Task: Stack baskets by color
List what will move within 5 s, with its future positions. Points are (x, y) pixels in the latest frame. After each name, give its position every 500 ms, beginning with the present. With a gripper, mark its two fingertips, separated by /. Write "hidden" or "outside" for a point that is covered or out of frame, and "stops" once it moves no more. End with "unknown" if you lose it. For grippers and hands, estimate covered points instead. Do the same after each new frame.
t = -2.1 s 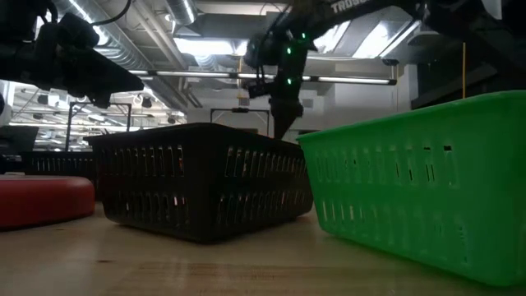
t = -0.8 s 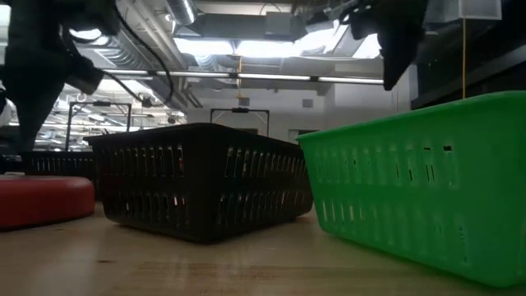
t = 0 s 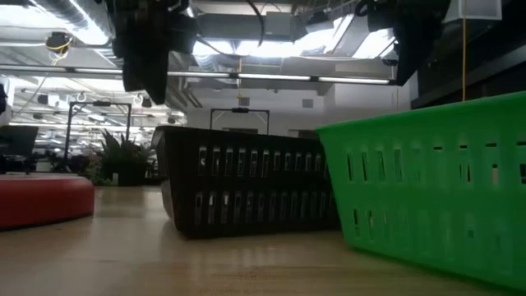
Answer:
black slotted basket: (255, 182) (255, 182) (255, 182) (255, 182) (248, 161) (249, 178) stops
robot's left gripper: (163, 104)/(163, 101) (224, 177)/(225, 177) (270, 131)/(270, 130) (250, 136)/(249, 133) (259, 184)/(259, 182) (277, 157)/(277, 157) (192, 87)/(192, 87) (152, 102)/(152, 102) (138, 115)/(138, 115) stops
robot's right gripper: (395, 87)/(395, 91) (393, 87)/(393, 90) (401, 89)/(400, 92) (413, 96)/(413, 96) (413, 96)/(413, 95) (412, 95)/(413, 95) (361, 85)/(362, 88) (327, 129)/(333, 132) (335, 162)/(344, 163) (341, 168)/(350, 168) (392, 195)/(399, 193)

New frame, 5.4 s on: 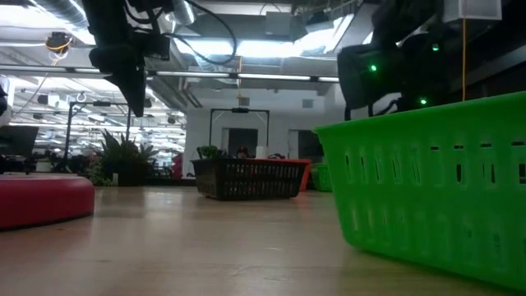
black slotted basket: (249, 178) (249, 178) (249, 178) (249, 178) (249, 178) (249, 178) (249, 178) (249, 178) (290, 176) (353, 181) (366, 182)
robot's left gripper: (142, 114)/(142, 114) (148, 112)/(148, 112) (161, 91)/(161, 91) (160, 108)/(160, 108) (172, 102)/(172, 101) (173, 102)/(173, 101) (173, 102)/(173, 101) (174, 107)/(174, 106) (200, 173)/(200, 173) (230, 142)/(230, 142) (181, 100)/(181, 100)
robot's right gripper: (433, 198)/(434, 197) (423, 132)/(423, 132) (408, 141)/(408, 141) (414, 156)/(414, 156) (410, 159)/(406, 156) (411, 160)/(406, 155) (422, 158)/(417, 154) (440, 162)/(441, 163) (463, 144)/(460, 147) (412, 120)/(411, 124) (370, 130)/(364, 132)

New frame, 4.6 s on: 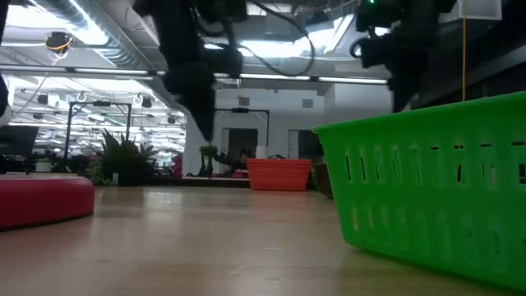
robot's left gripper: (211, 137)/(211, 137) (176, 97)/(176, 97) (156, 106)/(156, 106) (157, 107)/(157, 107) (164, 104)/(164, 104) (171, 100)/(171, 100) stops
robot's right gripper: (391, 115)/(390, 120) (371, 139)/(365, 141) (377, 169)/(370, 168) (381, 198)/(380, 197) (421, 135)/(421, 135) (415, 151)/(415, 151) (421, 163)/(418, 160) (417, 160)/(412, 156) (429, 160)/(424, 156) (439, 147)/(437, 156) (398, 144)/(384, 151)

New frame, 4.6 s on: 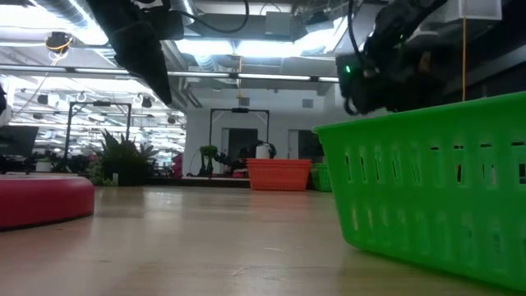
green slotted basket: (448, 187) (448, 187) (448, 187) (434, 183) (398, 171) (363, 159) (339, 145) (341, 136) (342, 149) (344, 158) (345, 167)
robot's left gripper: (171, 100)/(171, 100) (171, 100)/(171, 100) (170, 101)/(170, 101) (169, 101)/(169, 101) (170, 101)/(170, 101) (171, 100)/(171, 100) (171, 100)/(171, 100) (171, 100)/(171, 100) (171, 100)/(171, 100) (171, 100)/(171, 100) (164, 91)/(164, 91)
robot's right gripper: (427, 141)/(422, 153) (388, 132)/(373, 139) (403, 122)/(381, 130) (423, 191)/(400, 193) (395, 184)/(395, 184) (345, 142)/(344, 142) (342, 138)/(342, 138) (345, 133)/(345, 133) (344, 146)/(344, 146) (350, 150)/(349, 146) (336, 115)/(337, 116)

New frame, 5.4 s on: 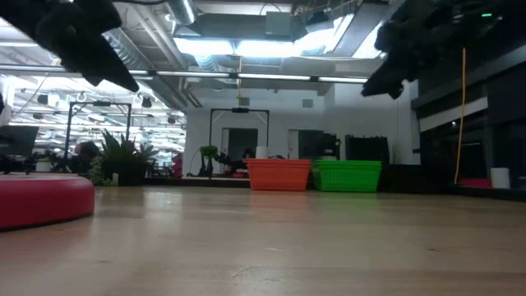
robot's right gripper: (358, 93)/(357, 99) (396, 51)/(391, 60) (412, 51)/(406, 60) (399, 89)/(396, 94) (401, 95)/(397, 98) (406, 93)/(400, 96) stops

